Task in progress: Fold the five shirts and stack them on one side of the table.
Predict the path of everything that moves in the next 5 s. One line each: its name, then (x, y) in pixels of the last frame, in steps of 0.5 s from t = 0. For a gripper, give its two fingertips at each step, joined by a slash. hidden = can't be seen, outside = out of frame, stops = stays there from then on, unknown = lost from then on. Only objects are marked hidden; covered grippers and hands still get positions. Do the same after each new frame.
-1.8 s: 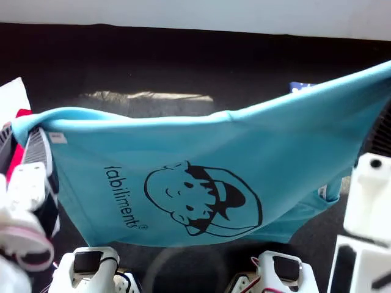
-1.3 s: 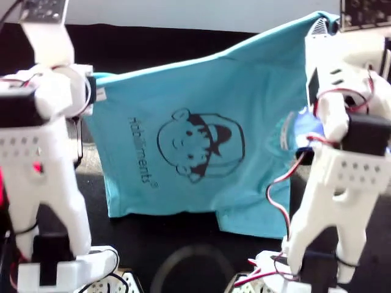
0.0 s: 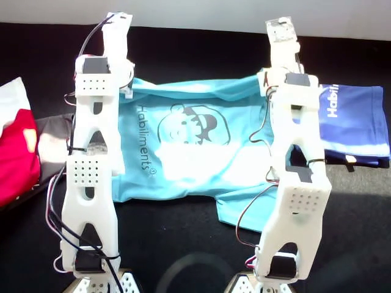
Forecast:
turquoise T-shirt: (199, 146) (200, 150) (202, 154) (202, 159) (203, 163) (203, 165) (203, 165) (203, 165) (203, 165) stops
left gripper: (120, 93)/(126, 93) (115, 102)/(120, 101) (109, 110)/(115, 110) (104, 137)/(110, 136) (103, 165)/(109, 165) (107, 184)/(113, 184) (108, 189)/(115, 190) (104, 178)/(121, 181) (103, 160)/(124, 163) (106, 144)/(123, 145) (109, 129)/(122, 128)
right gripper: (266, 89)/(273, 89) (276, 94)/(283, 94) (286, 99)/(293, 100) (289, 119)/(295, 120) (289, 154)/(295, 156) (288, 184)/(294, 186) (287, 194)/(293, 195) (282, 195)/(298, 198) (275, 183)/(296, 185) (269, 164)/(288, 164) (264, 147)/(281, 145)

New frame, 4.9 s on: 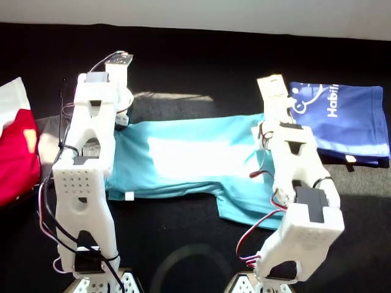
left gripper: (109, 131)/(122, 130) (110, 123)/(122, 121) (109, 119)/(121, 118) (112, 150)/(124, 151) (109, 179)/(120, 181) stops
right gripper: (264, 148)/(281, 146) (266, 143)/(283, 141) (271, 145)/(290, 145) (263, 184)/(282, 183) (249, 209)/(267, 204) (248, 203)/(265, 197) (238, 212)/(254, 205) (240, 209)/(257, 204) (239, 207)/(257, 200) (239, 209)/(259, 199) (257, 197)/(280, 189)

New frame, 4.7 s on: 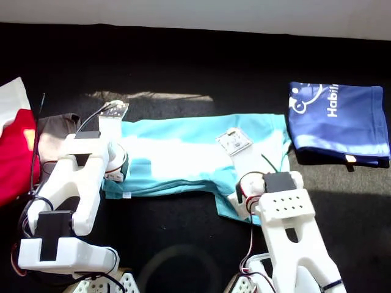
turquoise T-shirt: (200, 161) (200, 161) (200, 161) (200, 161) (200, 161) (200, 160) (200, 160) (200, 159) (198, 157) (196, 153) (195, 151)
right gripper: (243, 209)/(263, 198) (267, 190)/(292, 183) (259, 211)/(283, 204) (269, 211)/(292, 204) (271, 205)/(295, 197) (263, 214)/(288, 203) (253, 227)/(277, 212) (249, 230)/(274, 213) (255, 214)/(266, 207) (256, 184)/(262, 179) (251, 145)/(258, 141)

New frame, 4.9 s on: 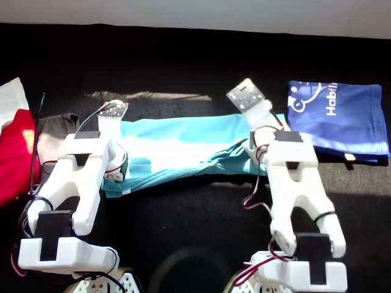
turquoise T-shirt: (195, 150) (195, 153) (195, 153) (195, 153) (195, 153) (195, 153) (195, 153) (195, 153) (181, 154) (175, 154) (193, 153)
left gripper: (109, 179)/(120, 181) (109, 179)/(120, 181) (109, 179)/(120, 181) (109, 179)/(120, 181) (92, 175)/(109, 173) (77, 170)/(100, 166) (84, 165)/(111, 162) (92, 163)/(118, 161) (84, 161)/(100, 160) (97, 154)/(103, 155) (151, 142)/(157, 144)
right gripper: (251, 146)/(258, 143) (252, 137)/(260, 134) (246, 151)/(260, 149) (217, 162)/(230, 157) (236, 153)/(253, 148) (261, 156)/(281, 153) (276, 194)/(298, 194) (278, 215)/(300, 216) (280, 226)/(300, 229) (279, 232)/(298, 236) (279, 232)/(298, 236)

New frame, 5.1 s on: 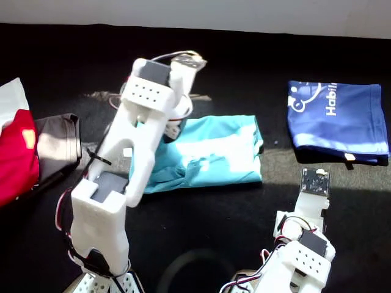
turquoise T-shirt: (197, 153) (211, 151) (214, 151) stops
left gripper: (161, 140)/(167, 142) (220, 139)/(226, 142) (232, 143)/(241, 146) (199, 138)/(213, 142) (197, 143)/(212, 149) (215, 155)/(228, 163) (231, 165)/(243, 174) (240, 163)/(250, 173) (250, 169)/(258, 179) (243, 167)/(249, 172) (237, 149)/(243, 153)
right gripper: (279, 232)/(298, 236) (279, 232)/(298, 236) (279, 232)/(298, 236) (279, 232)/(298, 236) (282, 232)/(301, 237) (287, 231)/(306, 239) (291, 231)/(310, 240) stops

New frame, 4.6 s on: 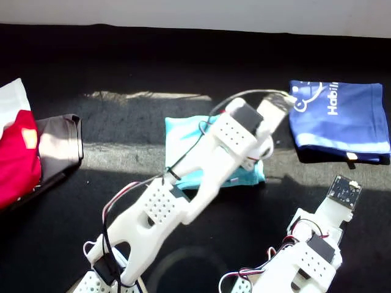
left gripper: (242, 166)/(247, 170) (236, 145)/(242, 148) (230, 123)/(236, 126) (239, 134)/(246, 137) (247, 134)/(257, 140) (205, 114)/(218, 119) (161, 116)/(176, 120) (125, 140)/(141, 142) (112, 146)/(127, 148) stops
right gripper: (291, 231)/(310, 240) (291, 231)/(310, 240) (291, 231)/(310, 240) (291, 231)/(310, 240) (291, 231)/(310, 240) (292, 214)/(313, 222) (287, 179)/(311, 185) (256, 147)/(281, 149) (246, 145)/(270, 146) (244, 146)/(264, 148) (242, 148)/(259, 149)

